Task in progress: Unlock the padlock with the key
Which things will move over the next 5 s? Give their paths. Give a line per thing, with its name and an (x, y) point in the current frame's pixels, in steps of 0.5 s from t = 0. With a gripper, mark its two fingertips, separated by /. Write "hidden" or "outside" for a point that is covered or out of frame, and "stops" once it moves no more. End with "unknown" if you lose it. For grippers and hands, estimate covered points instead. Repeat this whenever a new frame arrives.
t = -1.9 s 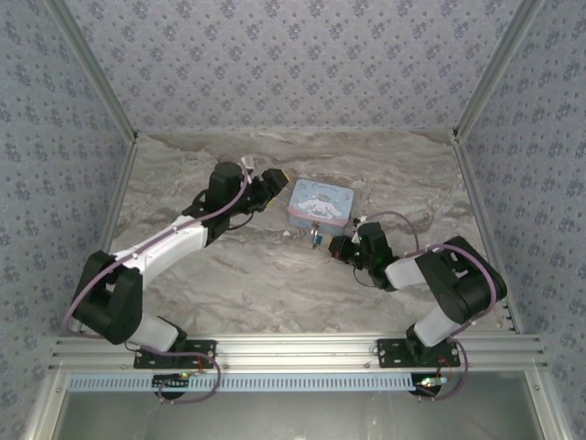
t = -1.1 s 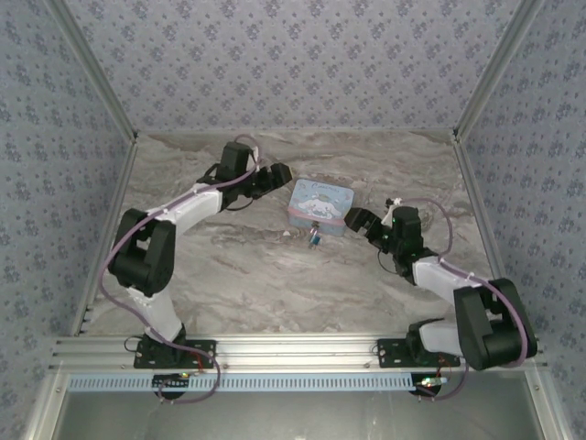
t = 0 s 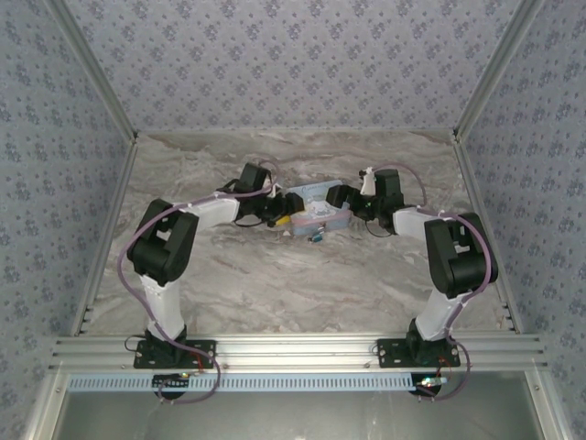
small blue padlock with key: (317, 236) (318, 237) (318, 238) (318, 238) (318, 238) (317, 239) (315, 240) (315, 240) (318, 239) (324, 238) (338, 237)
robot's left gripper: (290, 219)/(304, 210) (279, 209)/(294, 201) (279, 216)/(294, 206) stops
robot's right gripper: (326, 196)/(345, 205) (348, 192)/(368, 200) (325, 228)/(341, 229) (318, 233)/(332, 234) (316, 230)/(327, 231) (317, 231)/(324, 231) (320, 232)/(321, 232) (321, 232)/(321, 232) (325, 231)/(325, 231) (331, 228)/(331, 228) (347, 226)/(347, 226)

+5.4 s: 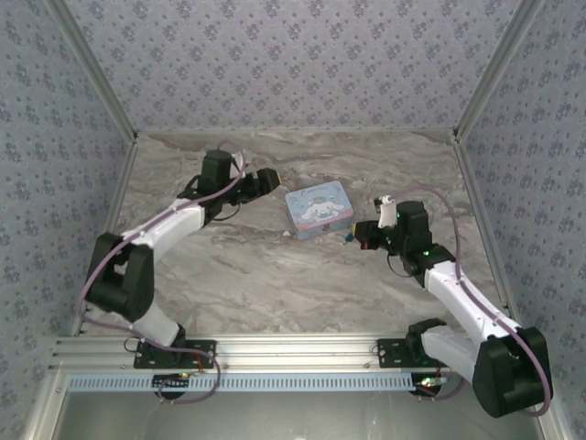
small blue padlock with key: (350, 236) (340, 270) (329, 283) stops
robot's left gripper: (264, 188)/(279, 180) (217, 171)/(240, 163) (209, 179)/(232, 171) (203, 181)/(228, 173) (175, 177)/(207, 169) (156, 199)/(190, 188) (159, 206)/(193, 197) (162, 216)/(196, 209) (163, 219)/(197, 213) (169, 217)/(202, 214) (172, 212)/(204, 212)
robot's right gripper: (354, 227)/(354, 227) (341, 259)/(341, 259) (328, 272)/(328, 272) (323, 262)/(331, 261) (358, 227)/(381, 223) (383, 222)/(416, 221) (398, 228)/(432, 231) (398, 223)/(429, 227) (396, 218)/(425, 222) (391, 206)/(422, 208) (391, 207)/(422, 209)

